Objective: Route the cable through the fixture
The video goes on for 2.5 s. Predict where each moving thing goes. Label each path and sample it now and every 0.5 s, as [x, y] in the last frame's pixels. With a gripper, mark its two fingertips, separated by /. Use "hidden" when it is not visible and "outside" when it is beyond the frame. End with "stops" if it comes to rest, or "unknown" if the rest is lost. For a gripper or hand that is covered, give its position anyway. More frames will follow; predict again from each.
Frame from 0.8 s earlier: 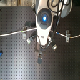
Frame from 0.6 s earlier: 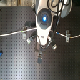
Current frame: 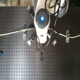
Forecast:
white cable with colored markers: [40, 29] [39, 28] [39, 28] [38, 29] [39, 30] [39, 30]
robot's right gripper: [42, 29]/[42, 28] [40, 29]/[40, 28] [38, 29]/[38, 28] [38, 30]/[38, 30] [39, 30]/[39, 29] [39, 30]/[39, 29]

